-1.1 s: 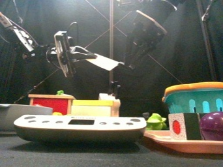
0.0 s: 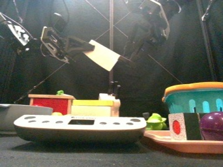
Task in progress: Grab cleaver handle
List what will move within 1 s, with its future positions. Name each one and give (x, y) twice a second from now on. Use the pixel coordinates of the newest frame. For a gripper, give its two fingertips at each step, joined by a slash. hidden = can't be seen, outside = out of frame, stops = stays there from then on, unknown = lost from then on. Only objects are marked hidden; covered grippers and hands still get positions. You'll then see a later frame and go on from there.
right gripper: (133, 67)/(124, 60) (128, 67)/(119, 60) (124, 65)/(118, 59)

